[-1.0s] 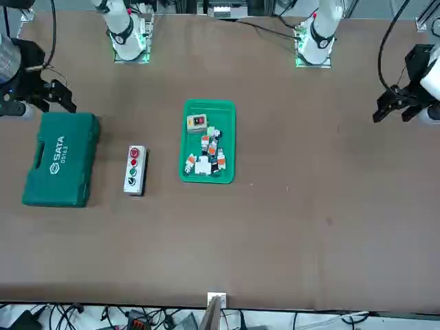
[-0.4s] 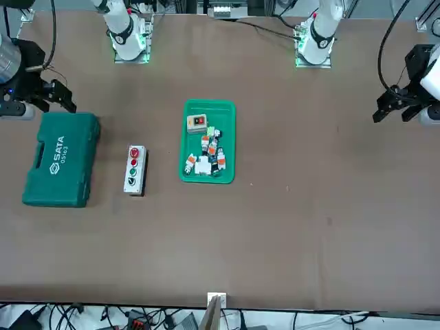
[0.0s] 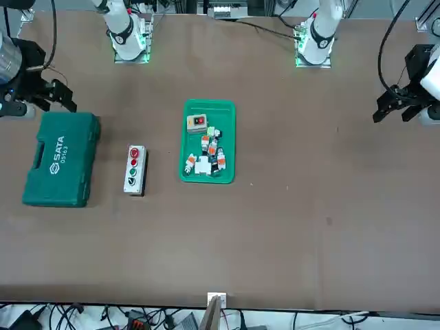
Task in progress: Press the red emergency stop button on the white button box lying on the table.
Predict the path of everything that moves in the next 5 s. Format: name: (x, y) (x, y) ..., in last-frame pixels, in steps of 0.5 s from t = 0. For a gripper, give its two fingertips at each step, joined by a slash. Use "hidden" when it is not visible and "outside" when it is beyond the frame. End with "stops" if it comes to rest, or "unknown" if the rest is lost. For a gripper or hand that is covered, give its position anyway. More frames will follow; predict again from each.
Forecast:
left gripper: (75, 111)/(47, 110) (79, 111)/(54, 110) (77, 112)/(59, 112) (71, 112)/(66, 112) (79, 113)/(74, 114) (100, 130)/(96, 131) (116, 142)/(113, 142) (130, 148)/(126, 149) (137, 151)/(133, 152) stops

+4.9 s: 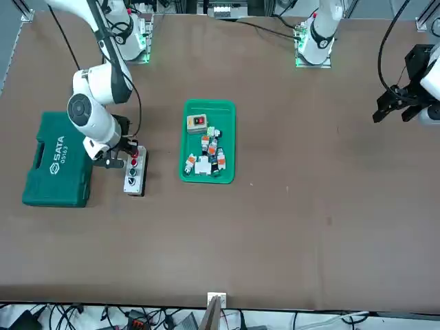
left gripper: (137, 152)/(133, 153) (137, 153)/(133, 153) (137, 153)/(134, 154) (137, 153)/(134, 154) (137, 153)/(134, 154) (137, 154)/(134, 154) (137, 153)/(134, 153) (126, 141)/(123, 142) (105, 131)/(102, 131) (77, 122)/(74, 123) (63, 113)/(54, 113)

